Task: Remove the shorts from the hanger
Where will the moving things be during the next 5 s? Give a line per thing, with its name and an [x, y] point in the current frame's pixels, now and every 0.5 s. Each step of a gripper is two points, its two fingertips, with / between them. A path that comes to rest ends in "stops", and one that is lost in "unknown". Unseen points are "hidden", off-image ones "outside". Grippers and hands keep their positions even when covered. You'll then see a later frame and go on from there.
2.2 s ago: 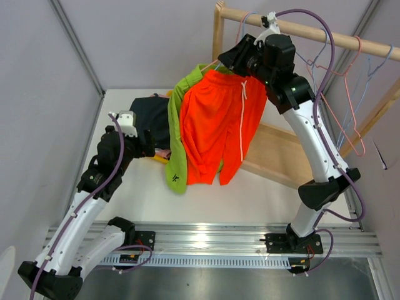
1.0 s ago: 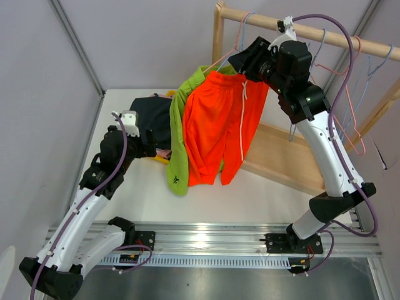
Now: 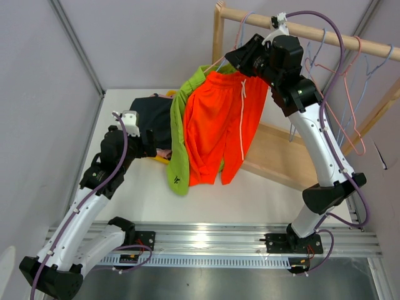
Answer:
orange shorts: [222, 122] [226, 124] [237, 130] [239, 132] [239, 132] [242, 131] [255, 122] [266, 126] [263, 132] [258, 137] [264, 137]
lime green shorts: [200, 125] [201, 124] [206, 123] [210, 131] [210, 130] [215, 131] [218, 130] stops
blue wire hanger: [242, 61] [245, 61] [253, 62] [252, 62] [252, 63] [258, 64] [276, 57] [288, 63] [287, 72] [286, 81] [298, 95]
robot's left gripper: [132, 138]/[155, 140] [132, 139]/[155, 140] [140, 136]/[163, 140] [181, 120]/[202, 133] [172, 121]/[194, 135] [196, 121]/[215, 142] [245, 140]/[260, 166] [261, 136]/[278, 160] [263, 160]/[263, 160] [249, 194]/[249, 195] [257, 154]/[257, 154]
robot's right gripper: [227, 56]/[230, 57] [230, 57]/[232, 58] [264, 61]/[264, 61] [251, 63]/[261, 71] [243, 65]/[244, 65] [250, 67]/[250, 67] [270, 61]/[270, 61] [283, 69]/[283, 69] [280, 73]/[280, 73] [283, 68]/[283, 68] [292, 90]/[292, 90]

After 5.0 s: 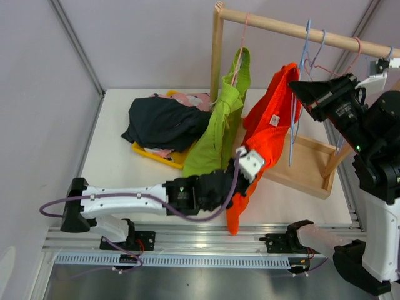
orange shorts: [266, 136] [251, 149] [236, 177] [213, 176] [175, 155] [130, 113] [98, 111] [75, 87] [149, 75] [154, 109] [157, 120]
lime green shorts: [218, 129] [218, 129] [219, 128] [220, 123] [213, 117] [208, 118] [203, 120] stops
blue wire hanger: [298, 92] [294, 117] [289, 76] [286, 77] [279, 73] [279, 76] [276, 74] [279, 75] [277, 76] [277, 74] [280, 75]
robot's left gripper: [257, 167]/[257, 167] [253, 121]/[253, 121] [226, 177]/[227, 178] [199, 169]/[200, 169] [157, 102]/[157, 102] [97, 42]/[97, 42] [35, 35]/[36, 35] [24, 21]/[24, 21] [122, 10]/[122, 10] [153, 71]/[153, 71] [140, 76]/[165, 77]
robot's right gripper: [293, 83]/[293, 83] [286, 115]/[286, 115] [281, 60]/[281, 60] [282, 73]/[283, 77] [291, 95]/[305, 110] [289, 125]/[306, 137] [281, 133]/[298, 144] [278, 137]/[294, 148] [278, 142]/[294, 153] [279, 144]/[295, 154] [270, 96]/[281, 100]

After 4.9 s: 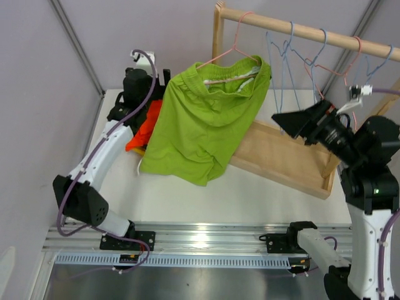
lime green shorts: [202, 121] [207, 128] [211, 133] [218, 130] [226, 122] [229, 115] [233, 113] [234, 117] [233, 125] [231, 128] [223, 147]
pink wire hanger: [232, 60] [233, 62] [231, 61] [233, 62] [233, 58] [233, 58] [240, 60] [243, 68] [246, 85] [260, 105] [261, 89]
robot's left gripper: [146, 83]/[169, 84] [156, 94]/[178, 98] [169, 118]/[188, 126] [166, 121]/[185, 130] [188, 132]/[202, 150] [220, 135]/[234, 157] [232, 134]/[237, 139] [230, 150]/[230, 150] [230, 189]/[230, 189] [216, 119]/[216, 119] [198, 136]/[198, 136]
robot's right gripper: [273, 114]/[285, 119] [233, 67]/[246, 73] [215, 60]/[225, 66] [224, 67]/[224, 67] [228, 59]/[228, 59] [226, 70]/[226, 70] [232, 70]/[232, 70] [235, 71]/[235, 71] [238, 77]/[238, 77] [255, 113]/[255, 113] [256, 89]/[256, 89]

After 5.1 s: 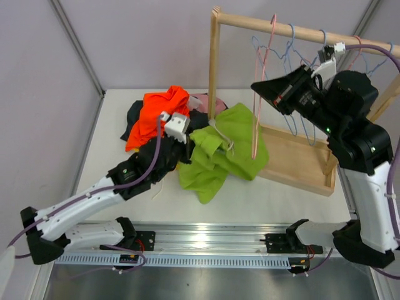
lime green shorts: [223, 149] [208, 147] [194, 144] [159, 107] [164, 113] [170, 123] stops
pink wire hanger: [261, 84] [261, 79] [261, 74] [259, 74] [258, 74] [258, 74] [256, 74] [263, 74] stops
robot's left gripper: [196, 140]/[196, 140] [188, 167]/[188, 167] [165, 116]/[165, 116] [127, 22]/[127, 22] [159, 26]/[159, 26] [167, 91]/[184, 91] [130, 55]/[157, 55] [124, 139]/[147, 144] [116, 160]/[140, 161] stops
robot's right gripper: [255, 85]/[255, 85] [253, 66]/[253, 66] [257, 90]/[268, 105] [275, 127]/[288, 137] [270, 148]/[284, 157] [271, 148]/[285, 157] [280, 153]/[293, 161] [309, 179]/[322, 179] [313, 181]/[331, 188] [292, 164]/[313, 170] [298, 164]/[319, 171]

